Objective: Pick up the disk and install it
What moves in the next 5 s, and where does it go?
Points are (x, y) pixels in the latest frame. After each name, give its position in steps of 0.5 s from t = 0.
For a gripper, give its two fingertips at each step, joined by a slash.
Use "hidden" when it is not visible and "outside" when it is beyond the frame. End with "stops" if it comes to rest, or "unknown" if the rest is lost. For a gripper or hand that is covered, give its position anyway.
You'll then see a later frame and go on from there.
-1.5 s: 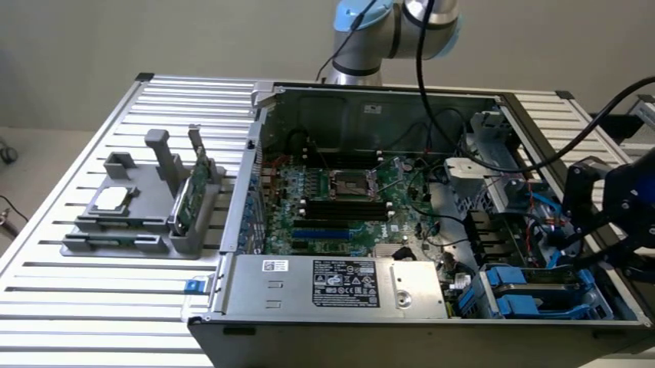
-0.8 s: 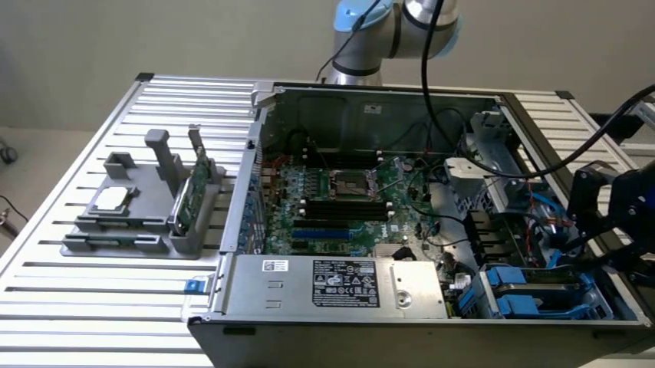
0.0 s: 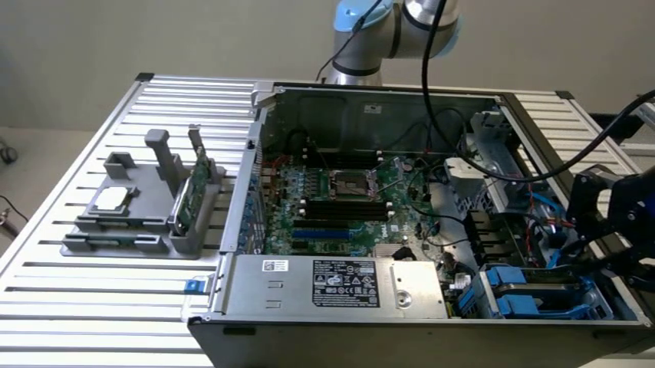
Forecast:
gripper: (588, 276)/(573, 258) (587, 274)/(572, 257) (587, 274)/(572, 257) (586, 272)/(571, 255) (587, 271)/(572, 254) (589, 271)/(574, 254) (585, 267)/(577, 257) (584, 266)/(578, 259) stops

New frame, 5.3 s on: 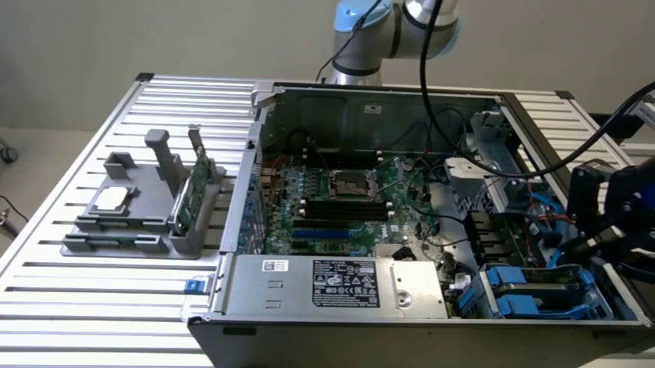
gripper: (578, 262)/(572, 256) (576, 262)/(571, 256) (576, 262)/(571, 256) (572, 263)/(567, 257) (568, 263)/(563, 257) (568, 263)/(563, 256) (568, 261)/(563, 254) (570, 263)/(565, 256) (577, 276)/(571, 269) (581, 282)/(576, 275) (576, 282)/(571, 275)

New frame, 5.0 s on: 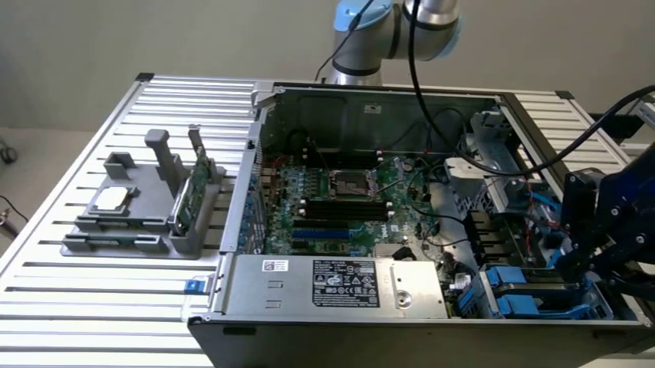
gripper: (576, 282)/(571, 275) (563, 276)/(558, 269) stops

